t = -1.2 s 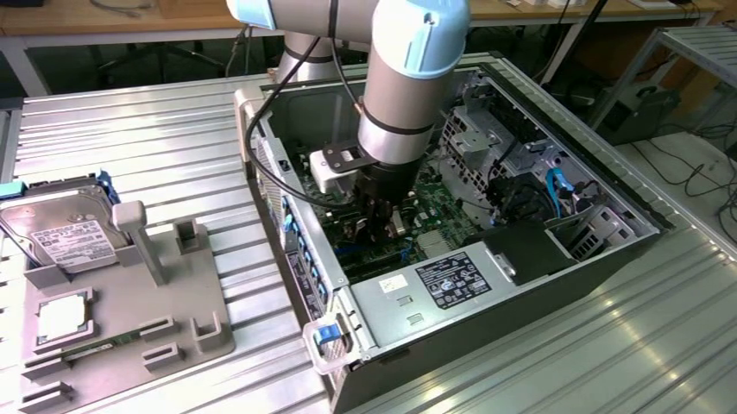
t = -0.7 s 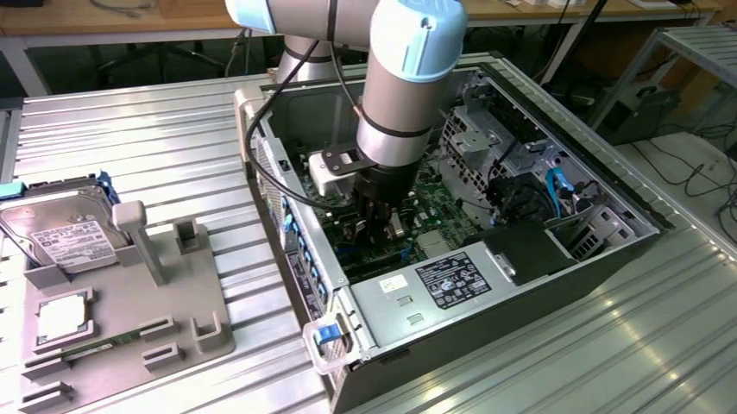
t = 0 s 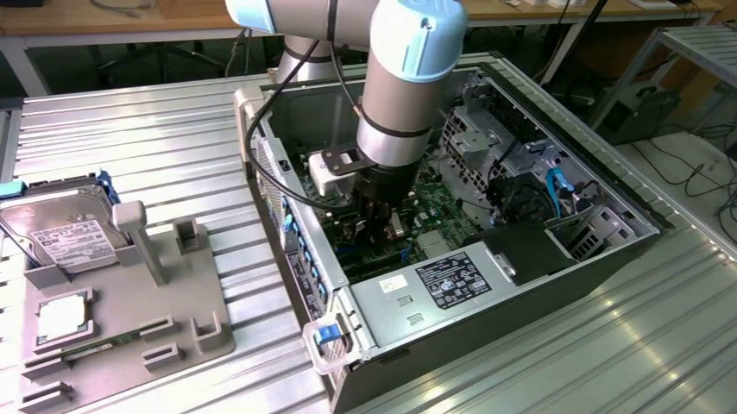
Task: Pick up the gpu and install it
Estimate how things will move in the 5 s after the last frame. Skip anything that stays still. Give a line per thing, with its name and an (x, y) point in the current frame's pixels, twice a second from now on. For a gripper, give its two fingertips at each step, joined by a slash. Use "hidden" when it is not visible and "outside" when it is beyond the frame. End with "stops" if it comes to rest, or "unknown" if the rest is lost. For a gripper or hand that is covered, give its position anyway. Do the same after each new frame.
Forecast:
gripper: (365, 236)/(370, 246) (365, 234)/(371, 244) (365, 234)/(371, 244) (364, 232)/(372, 246) (363, 230)/(373, 248) (365, 225)/(375, 243) (368, 213)/(378, 231) (370, 202)/(381, 220) (372, 204)/(379, 218) (376, 211)/(376, 211) (376, 211)/(376, 211)

